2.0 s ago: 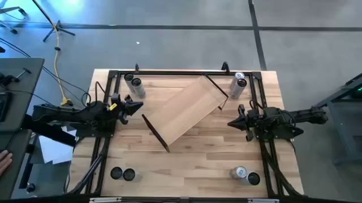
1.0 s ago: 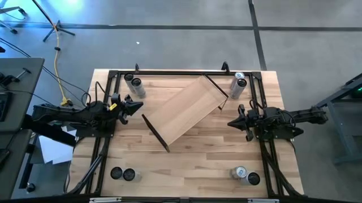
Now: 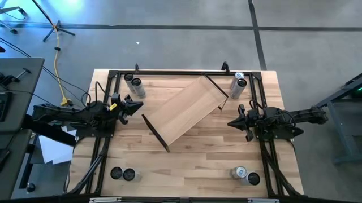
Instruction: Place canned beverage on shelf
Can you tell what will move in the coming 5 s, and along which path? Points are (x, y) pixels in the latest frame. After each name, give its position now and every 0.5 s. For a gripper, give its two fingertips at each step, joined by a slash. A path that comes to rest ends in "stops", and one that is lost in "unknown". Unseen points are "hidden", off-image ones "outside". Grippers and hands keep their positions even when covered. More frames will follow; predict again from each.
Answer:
robot's right gripper: (228, 124)/(228, 124) (228, 124)/(228, 124) (228, 124)/(228, 124) (228, 124)/(228, 124) (244, 97)/(244, 97) (245, 75)/(245, 75) (232, 75)/(241, 75) (234, 78)/(250, 79) (236, 84)/(251, 85) (235, 85)/(249, 86) (235, 84)/(247, 86)

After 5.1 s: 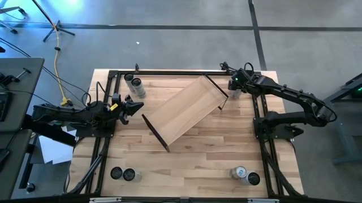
silver can with black lid: (238, 89) (239, 89) (242, 84) (229, 82) (208, 82) (205, 85) (205, 88) (204, 91) (204, 91) (199, 89) (205, 90)
robot's left gripper: (144, 104)/(144, 104) (144, 104)/(144, 104) (144, 104)/(144, 104) (144, 104)/(144, 104) (143, 103)/(143, 103) (137, 93)/(137, 93) (152, 92)/(153, 97) (163, 95)/(164, 101) (164, 94)/(164, 100) (160, 89)/(160, 96) (159, 88)/(159, 94)
robot's right gripper: (235, 84)/(247, 86) (236, 88)/(244, 87) (240, 81)/(248, 79) (233, 77)/(240, 73) (212, 82)/(215, 75) (210, 84)/(213, 78) (210, 85)/(213, 78) (210, 90)/(211, 82) (210, 90)/(211, 83) (197, 90)/(202, 83) (200, 92)/(205, 83)

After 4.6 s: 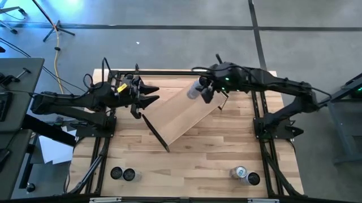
silver can with black lid: (197, 89) (206, 91) (215, 93) (220, 95) (219, 94) (218, 93) (218, 93) (211, 89) (206, 83) (202, 77) (203, 78)
robot's right gripper: (196, 88)/(202, 81) (204, 94)/(208, 85) (216, 100)/(218, 91) (222, 91)/(224, 81) (220, 94)/(222, 84) (216, 95)/(218, 86) (216, 95)/(218, 86) (209, 88)/(212, 79) (200, 80)/(203, 71) stops

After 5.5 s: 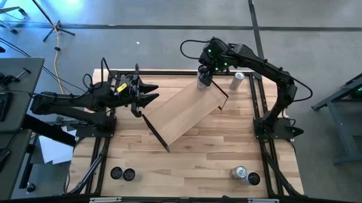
robot's left gripper: (159, 87)/(159, 93) (159, 87)/(159, 93) (159, 87)/(159, 93) (159, 87)/(159, 93) (159, 87)/(159, 93) (159, 87)/(159, 93) (159, 87)/(159, 93) (161, 94)/(161, 99) (156, 114)/(153, 120) (148, 128)/(146, 133) (147, 130)/(146, 136)
robot's right gripper: (199, 78)/(204, 70) (200, 78)/(204, 71) (200, 79)/(205, 70) (204, 81)/(209, 72) (212, 85)/(217, 76) (219, 90)/(224, 81) (227, 105)/(231, 97) (220, 107)/(220, 98) (206, 111)/(209, 105) (201, 107)/(205, 104) (200, 106)/(205, 102)

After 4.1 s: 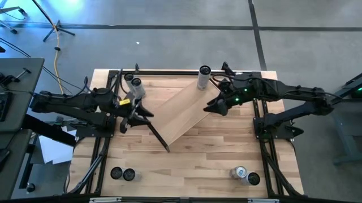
robot's left gripper: (153, 117)/(151, 123) (148, 129)/(146, 134) (147, 130)/(146, 136) (147, 131)/(146, 136) (146, 144)/(144, 150) (133, 169)/(133, 176) (131, 173)/(132, 180) (129, 170)/(131, 180) (128, 165)/(132, 179) (126, 170)/(133, 182) (130, 169)/(135, 185)

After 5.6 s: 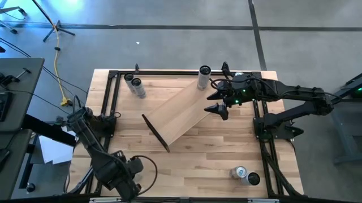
silver can with black lid: (132, 175) (132, 175) (132, 175) (133, 176) (133, 176) (143, 165) (163, 131) (171, 120) (176, 114) (179, 112) (183, 113)
robot's left gripper: (124, 167)/(129, 183) (124, 165)/(129, 180) (127, 165)/(131, 181) (128, 169)/(131, 181) (127, 171)/(129, 179) (134, 155)/(136, 163) (150, 119)/(153, 124) (157, 103)/(160, 108) (166, 103)/(169, 110) (169, 102)/(172, 109) (174, 104)/(177, 111)
robot's right gripper: (205, 110)/(207, 100) (203, 110)/(205, 101) (200, 111)/(202, 102) (200, 112)/(202, 103) (202, 111)/(204, 102) (208, 107)/(209, 98) (208, 105)/(210, 96) (209, 103)/(209, 94) (202, 118)/(205, 107) (188, 120)/(192, 107) (179, 121)/(183, 108)

